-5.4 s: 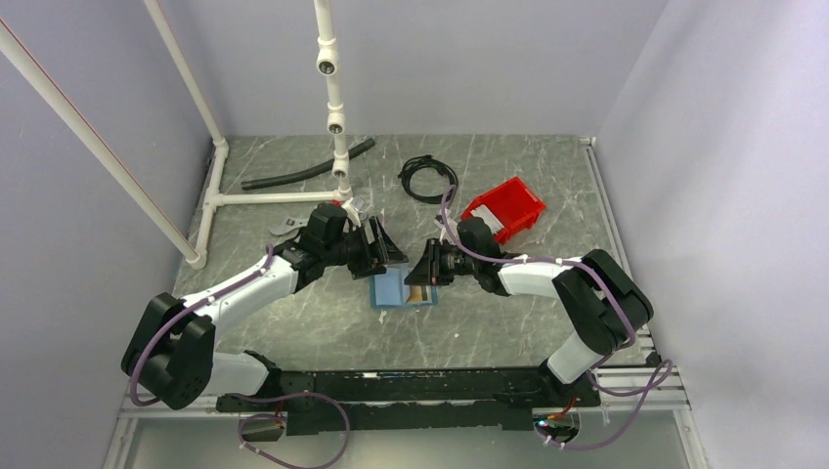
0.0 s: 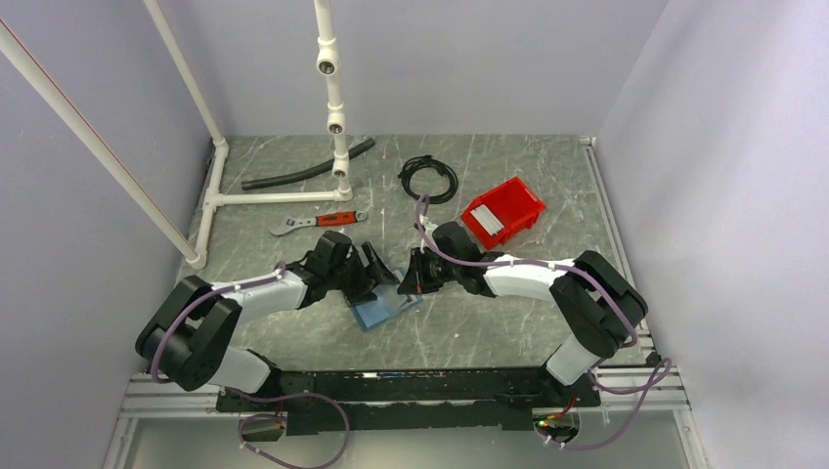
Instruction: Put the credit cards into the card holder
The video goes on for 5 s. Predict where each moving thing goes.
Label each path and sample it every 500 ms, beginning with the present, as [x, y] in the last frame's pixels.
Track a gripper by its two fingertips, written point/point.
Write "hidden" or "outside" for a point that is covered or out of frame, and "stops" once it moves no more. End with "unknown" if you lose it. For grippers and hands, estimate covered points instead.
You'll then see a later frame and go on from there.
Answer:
robot's left gripper: [376, 295]/[397, 280] [378, 293]/[398, 279] [372, 296]/[392, 280] [377, 293]/[395, 279] [375, 295]/[393, 280] [378, 293]/[394, 281] [382, 293]/[391, 285] [377, 300]/[384, 295] [373, 304]/[381, 297] [356, 319]/[365, 312] [335, 306]/[360, 292]
robot's right gripper: [399, 290]/[399, 290] [399, 290]/[399, 290] [399, 291]/[399, 291] [399, 291]/[399, 291] [399, 291]/[399, 291] [398, 291]/[398, 291] [395, 291]/[399, 291] [397, 297]/[401, 297] [398, 298]/[400, 298] [389, 292]/[400, 287] [459, 211]/[492, 205]

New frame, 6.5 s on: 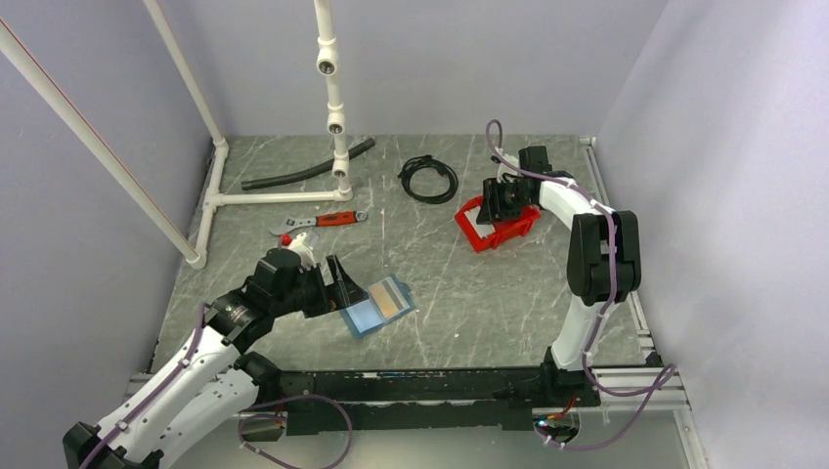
red plastic bin: [497, 218] [497, 218] [497, 218] [495, 219] [491, 221] [485, 223] [479, 224] stops
silver card with black stripe: [481, 223] [481, 223] [480, 223] [478, 224] [474, 223] [476, 219] [473, 218] [462, 223] [458, 227] stops
robot's left gripper: [340, 302]/[366, 294] [340, 303]/[366, 294] [341, 303]/[367, 295] [341, 302]/[367, 294] [340, 303]/[366, 294] [340, 303]/[367, 294] [342, 303]/[368, 294] [343, 302]/[369, 293] [343, 303]/[368, 295] [355, 302]/[379, 293] [415, 248]/[422, 243]
robot's right gripper: [477, 222]/[488, 220] [481, 218]/[484, 218] [474, 216]/[499, 214] [472, 222]/[487, 222] [478, 220]/[481, 220] [482, 214]/[482, 214] [473, 214]/[473, 214] [465, 216]/[466, 216] [454, 217]/[468, 214] [446, 227]/[465, 225] [446, 225]/[462, 224]

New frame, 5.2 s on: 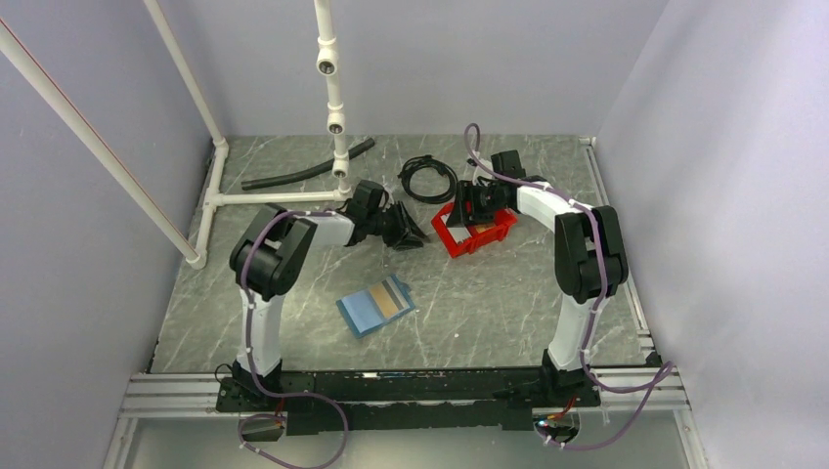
silver card with black stripe: [457, 228] [460, 225] [461, 225] [464, 224] [475, 218] [458, 221] [400, 241] [383, 250] [374, 284] [372, 306] [371, 311]
robot's left gripper: [423, 244]/[428, 239] [438, 240]/[442, 237] [439, 240]/[444, 236] [440, 240]/[445, 237] [441, 242]/[452, 233] [398, 245]/[417, 231] [383, 258]/[395, 248] [385, 258]/[386, 258] [372, 305]/[372, 305] [371, 322]/[371, 322] [369, 323]/[369, 323]
robot's right gripper: [447, 224]/[462, 224] [454, 221]/[463, 221] [457, 220]/[465, 220] [464, 217]/[465, 216] [477, 204]/[477, 204] [445, 199]/[445, 199] [398, 225]/[398, 225] [388, 233]/[388, 234] [384, 290]/[385, 289] [388, 300]/[388, 300] [388, 300]/[388, 300]

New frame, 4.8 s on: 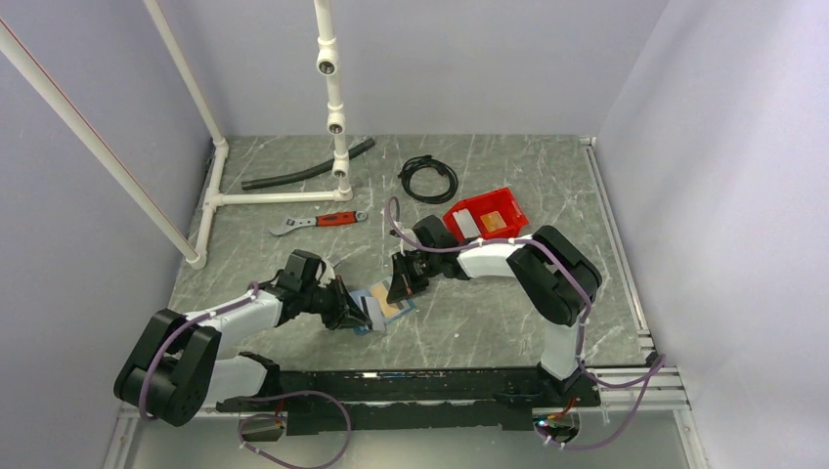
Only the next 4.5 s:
silver card with black stripe: [372, 312] [370, 307] [373, 301] [377, 297] [379, 296] [385, 293] stops
robot's left gripper: [370, 322]/[370, 322] [371, 318]/[371, 318] [372, 308]/[372, 308] [377, 307]/[377, 307] [378, 306]/[378, 306] [388, 303]/[388, 303] [373, 307]/[391, 292] [378, 313]/[404, 301] [376, 307]/[404, 298] [375, 307]/[406, 301]
robot's right gripper: [388, 300]/[388, 300] [388, 300]/[388, 300] [388, 300]/[388, 300] [393, 298]/[394, 298] [406, 288]/[410, 287] [405, 287]/[406, 287] [402, 291]/[403, 291] stops

